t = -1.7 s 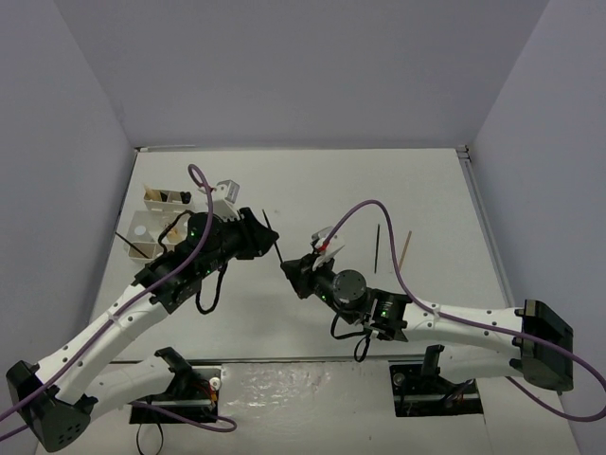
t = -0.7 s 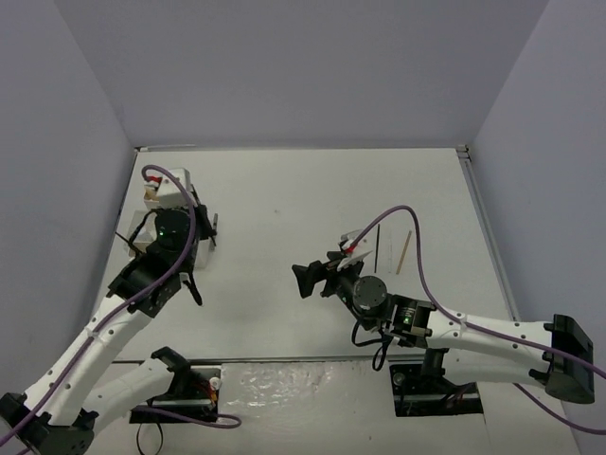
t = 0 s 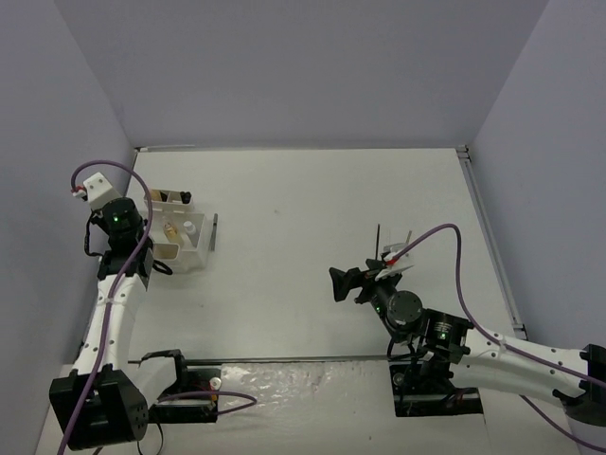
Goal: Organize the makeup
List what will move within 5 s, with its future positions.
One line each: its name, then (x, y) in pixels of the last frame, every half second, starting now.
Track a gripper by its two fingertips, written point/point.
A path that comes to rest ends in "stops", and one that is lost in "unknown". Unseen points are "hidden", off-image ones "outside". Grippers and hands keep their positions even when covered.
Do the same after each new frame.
thin black makeup brush: (377, 248) (377, 248) (377, 248) hidden hidden hidden (266, 262) (257, 264) (249, 264) (208, 244) (155, 222)
robot's left gripper: (117, 214)/(120, 213) (115, 228)/(125, 221) (105, 223)/(139, 200) (177, 233)/(213, 228) (193, 249)/(226, 248) (194, 249)/(227, 248) (213, 250)/(243, 246) (223, 247)/(248, 244) (245, 250)/(254, 250) (245, 244)/(248, 244) (151, 213)/(155, 212)
robot's right gripper: (331, 268)/(366, 259) (339, 265)/(374, 258) (358, 246)/(390, 249) (368, 251)/(386, 255) (369, 251)/(379, 253) (371, 246)/(373, 247) (305, 253)/(307, 252) (251, 268)/(252, 267) (248, 266)/(250, 265) (246, 267)/(261, 256) (275, 262)/(310, 244)

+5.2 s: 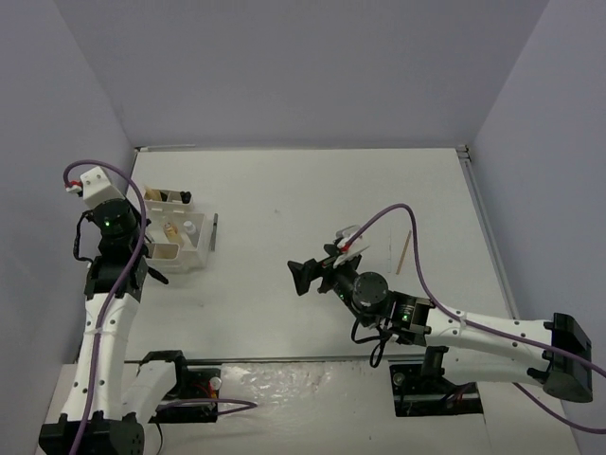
thin black makeup brush: (134, 219) hidden hidden (132, 246) stops
gray makeup pencil: (214, 232) (214, 232) (214, 232) (214, 232) (214, 232) (214, 232) (216, 233) (217, 233) (222, 235) (233, 241) (219, 228)
robot's left gripper: (122, 209)/(126, 208) (122, 225)/(125, 223) (109, 234)/(132, 217) (193, 182)/(225, 179) (224, 204)/(251, 204) (215, 215)/(243, 216) (214, 220)/(242, 220) (222, 223)/(248, 222) (227, 225)/(243, 224) (236, 229)/(239, 229) (223, 204)/(227, 204)
robot's right gripper: (290, 261)/(324, 245) (312, 255)/(346, 243) (313, 256)/(347, 244) (322, 257)/(356, 245) (328, 260)/(363, 250) (329, 262)/(363, 252) (332, 262)/(366, 253) (332, 262)/(366, 253) (333, 262)/(367, 253) (334, 262)/(367, 253) (339, 260)/(372, 252)

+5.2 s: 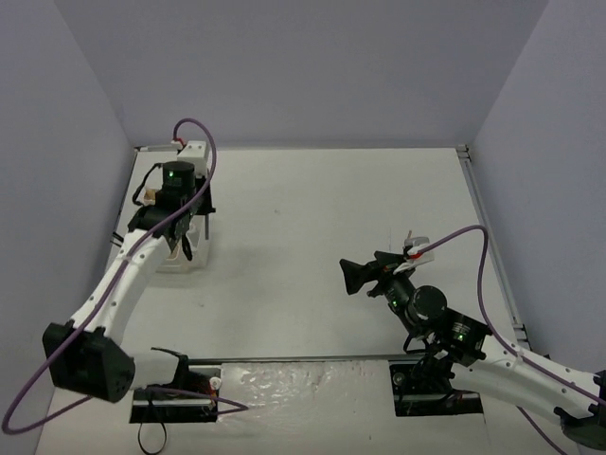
gray makeup pencil: (206, 218) (176, 222) (159, 228) (158, 231) hidden (159, 246) hidden hidden hidden hidden hidden
white makeup pencil: (389, 251) (389, 251) (389, 251) (389, 251) (389, 251) (389, 251) (389, 251) (389, 251) (389, 251) (389, 251) (374, 250)
robot's left gripper: (205, 197)/(209, 197) (154, 202)/(158, 201) (141, 216)/(144, 215) (134, 224)/(148, 216) (119, 223)/(152, 204) (139, 222)/(175, 209) (168, 235)/(202, 228) (175, 236)/(208, 230) (175, 236)/(208, 230) (175, 236)/(208, 230) (181, 236)/(213, 231)
robot's right gripper: (341, 260)/(374, 252) (343, 261)/(376, 253) (344, 262)/(377, 254) (350, 261)/(383, 254) (361, 253)/(397, 256) (387, 246)/(418, 258) (402, 258)/(423, 268) (403, 255)/(414, 260) (395, 250)/(405, 254) (384, 252)/(394, 254) (378, 251)/(380, 252)

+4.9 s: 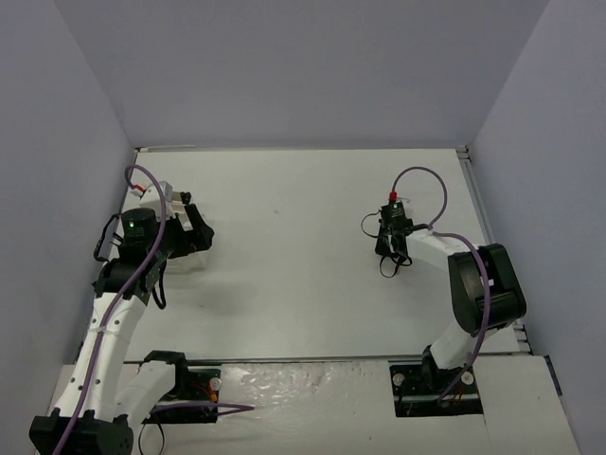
white makeup pencil: (385, 250) (304, 248) (269, 263) (259, 257) (218, 247) (154, 239) (153, 242) (160, 242) stops
robot's left gripper: (180, 236)/(212, 230) (229, 243)/(257, 240) (244, 240)/(269, 237) (259, 238)/(261, 238) (222, 230)/(225, 229) (132, 222)/(135, 220) (137, 220)/(140, 218) (142, 230)/(151, 224) (129, 241)/(152, 223) (134, 243)/(156, 226) (144, 227)/(162, 214)
robot's right gripper: (381, 251)/(383, 251) (299, 250)/(301, 249) (262, 263)/(264, 262) (261, 262)/(262, 260) (258, 268)/(287, 246) (293, 270)/(323, 251) (303, 270)/(334, 252) stops

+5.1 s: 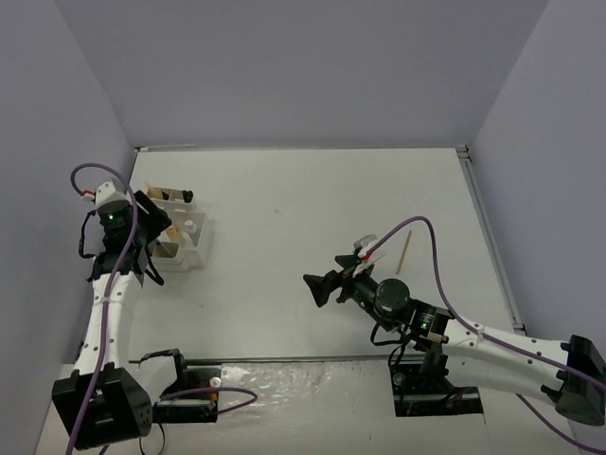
gold makeup pencil: (404, 252) (404, 252) hidden (404, 252) hidden hidden (269, 262) (260, 261) (228, 251) (170, 240) (157, 239)
robot's left gripper: (145, 225)/(162, 213) (143, 229)/(164, 213) (167, 228)/(201, 217) (198, 248)/(231, 247) (197, 247)/(231, 247) (208, 244)/(239, 241) (230, 244)/(257, 240) (256, 248)/(264, 247) (248, 240)/(251, 240) (160, 227)/(163, 226) (141, 221)/(144, 219)
robot's right gripper: (305, 275)/(335, 257) (326, 260)/(359, 254) (387, 247)/(419, 260) (391, 248)/(411, 256) (395, 250)/(400, 252) (333, 256)/(335, 256) (265, 264)/(267, 263) (259, 262)/(261, 261) (250, 266)/(279, 247) (301, 249)/(334, 236) (333, 250)/(366, 240)

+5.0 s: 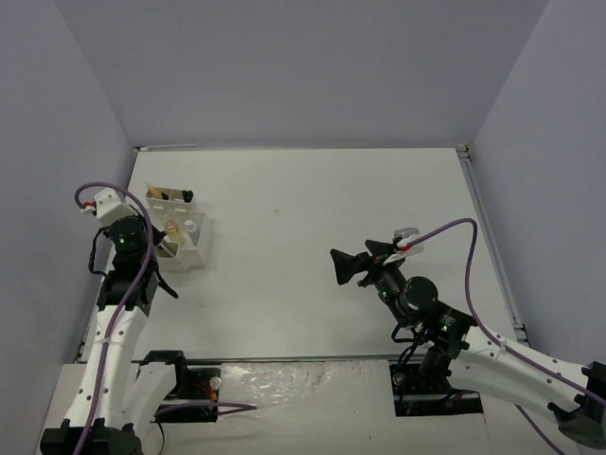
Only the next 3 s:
robot's left gripper: (141, 221)/(144, 219) (146, 227)/(149, 225) (139, 239)/(161, 224) (95, 240)/(136, 216) (108, 284)/(155, 273) (107, 297)/(154, 286) (106, 297)/(153, 286)
robot's right gripper: (333, 250)/(366, 240) (334, 250)/(367, 241) (337, 250)/(370, 241) (361, 242)/(398, 235) (402, 241)/(442, 239) (419, 244)/(459, 245) (419, 244)/(459, 245)

